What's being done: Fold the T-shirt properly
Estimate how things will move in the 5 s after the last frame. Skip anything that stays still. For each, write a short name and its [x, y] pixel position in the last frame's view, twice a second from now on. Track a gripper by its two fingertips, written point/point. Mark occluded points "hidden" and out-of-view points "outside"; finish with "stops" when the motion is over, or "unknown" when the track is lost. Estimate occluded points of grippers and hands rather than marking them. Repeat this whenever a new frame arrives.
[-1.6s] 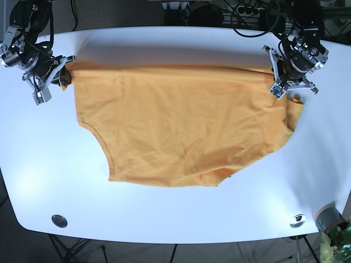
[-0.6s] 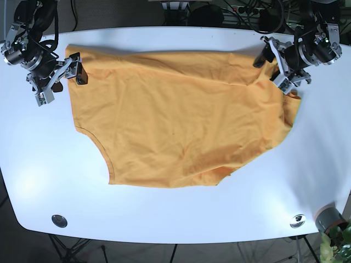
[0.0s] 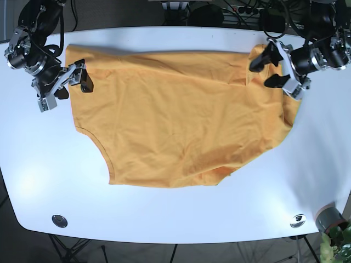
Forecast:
orange T-shirt: [180, 113] [180, 113] [180, 113] [180, 113] [180, 113] [180, 113] [176, 108] [172, 104] stops
robot's left gripper: [266, 84]/[253, 70] [325, 105]/[308, 99] [327, 100]/[310, 95] [327, 100]/[309, 95] [327, 100]/[310, 96] [328, 100]/[311, 95] [333, 105]/[315, 99] [322, 112]/[304, 105] [320, 112]/[303, 104] [317, 111]/[300, 104] [317, 110]/[293, 105]
robot's right gripper: [90, 93]/[68, 97] [103, 125]/[80, 132] [123, 176]/[101, 183] [120, 182]/[100, 185] [123, 169]/[103, 171] [133, 166]/[128, 167] [108, 147]/[107, 147] [106, 131]/[83, 135] [90, 140]/[67, 142] [100, 141]/[79, 141] [103, 147]/[92, 147]

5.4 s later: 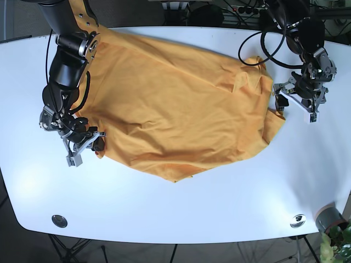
orange T-shirt: [171, 104] [171, 104] [171, 104] [173, 104] [177, 134] [178, 204] [191, 244] [193, 221] [181, 169] [177, 143] [179, 128]
robot's left gripper: [304, 110]/[282, 111] [294, 121]/[274, 126] [282, 125]/[276, 126] [287, 126]/[286, 126] [309, 173]/[309, 173] [320, 239]/[319, 239] outside [333, 224]/[332, 224] [318, 156]/[317, 156] [309, 108]/[308, 108] [307, 79]/[307, 79]
robot's right gripper: [101, 148]/[100, 148] [101, 147]/[99, 147] [102, 147]/[100, 147] [96, 154]/[94, 154] [86, 197]/[84, 197] [76, 251]/[74, 252] outside [34, 223]/[31, 223] [51, 142]/[49, 142] [56, 94]/[54, 94] [59, 65]/[58, 65]

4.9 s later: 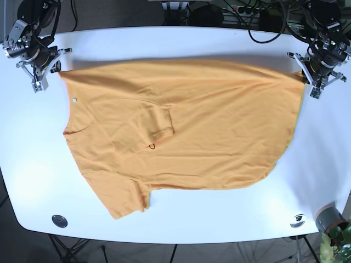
orange T-shirt: [178, 129] [182, 125] [183, 124] [183, 124] [183, 124] [184, 124] [185, 124] [185, 124] [185, 124] [185, 124] [186, 120]
robot's left gripper: [306, 83]/[305, 83] [310, 76]/[305, 74] [318, 92]/[299, 85] [314, 95]/[296, 89] [314, 95]/[295, 89] [312, 97]/[294, 91] [316, 137]/[298, 140] [299, 162]/[280, 167] [292, 165]/[273, 170] [274, 165]/[264, 168] [271, 165]/[270, 165]
robot's right gripper: [59, 70]/[57, 70] [64, 61]/[56, 62] [69, 100]/[43, 104] [78, 145]/[54, 149] [94, 158]/[73, 158] [105, 158]/[84, 157] [105, 156]/[101, 156] [108, 156]/[106, 155] [109, 155]/[107, 155] [109, 155]/[107, 155] [107, 152]/[105, 152]

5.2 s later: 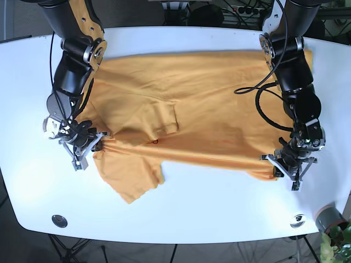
orange T-shirt: [188, 116] [191, 157] [184, 241] [218, 208] [236, 182] [241, 175] [243, 172] [244, 171] [244, 171] [245, 170] [234, 164]
robot's left gripper: [279, 175]/[277, 175] [291, 218]/[289, 218] outside [336, 247]/[334, 246] [300, 168]/[299, 167] [311, 133]/[310, 132] [325, 124]/[324, 124] [325, 119]/[324, 119] [326, 119]/[324, 119] [326, 119]/[324, 119] [324, 127]/[322, 126]
robot's right gripper: [99, 148]/[97, 148] [86, 196]/[85, 197] outside [30, 226]/[29, 227] [67, 153]/[65, 154] [94, 139]/[73, 145] [154, 131]/[135, 146] [173, 120]/[156, 135] [182, 124]/[165, 139] [177, 128]/[167, 137] [141, 137]/[140, 138]

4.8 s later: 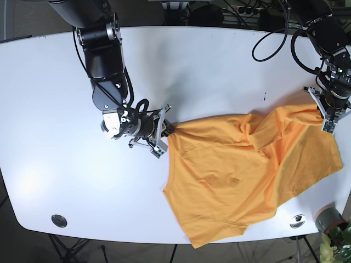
orange T-shirt: [243, 169] [219, 155] [190, 142] [190, 142] [191, 139] [189, 137] [188, 136] [187, 136] [187, 135] [187, 135] [182, 130]
robot's left gripper: [326, 120]/[324, 119] [299, 125]/[298, 124] [289, 98]/[288, 98] [291, 108]/[289, 108] [308, 104]/[288, 95] [319, 114]/[302, 112] [309, 117]/[292, 112] [285, 101]/[267, 93] [286, 83]/[269, 75] [285, 72]/[269, 66] [281, 70]/[277, 69]
robot's right gripper: [167, 131]/[166, 132] [106, 132]/[104, 133] [74, 102]/[73, 103] [75, 98]/[73, 98] [76, 98]/[75, 98] [72, 103]/[70, 104] [72, 119]/[62, 123] [78, 120]/[55, 127] [74, 105]/[53, 108] [79, 103]/[59, 106] [72, 96]/[71, 96]

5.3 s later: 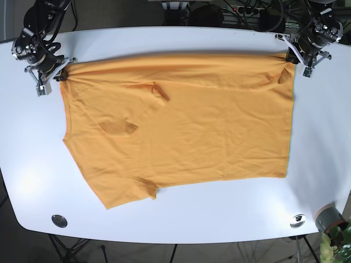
orange T-shirt: [174, 122] [168, 113] [165, 109] [165, 109] [165, 109] [165, 109] [165, 109] [166, 109] [167, 109] [169, 109] [171, 109]
robot's left gripper: [293, 63]/[290, 62] [307, 65]/[303, 63] [318, 87]/[304, 83] [299, 120]/[285, 113] [292, 144]/[278, 141] [292, 150]/[278, 149] [297, 150]/[274, 148] [290, 157]/[271, 162] [277, 161]/[260, 164] [261, 161]/[259, 161] [268, 167]/[267, 167]
robot's right gripper: [63, 76]/[62, 76] [65, 53]/[62, 53] [71, 68]/[43, 71] [61, 109]/[36, 109] [71, 150]/[48, 152] [79, 154]/[58, 152] [93, 154]/[75, 153] [88, 151]/[84, 151] [88, 150]/[85, 150] [93, 151]/[90, 151] [92, 159]/[91, 159]

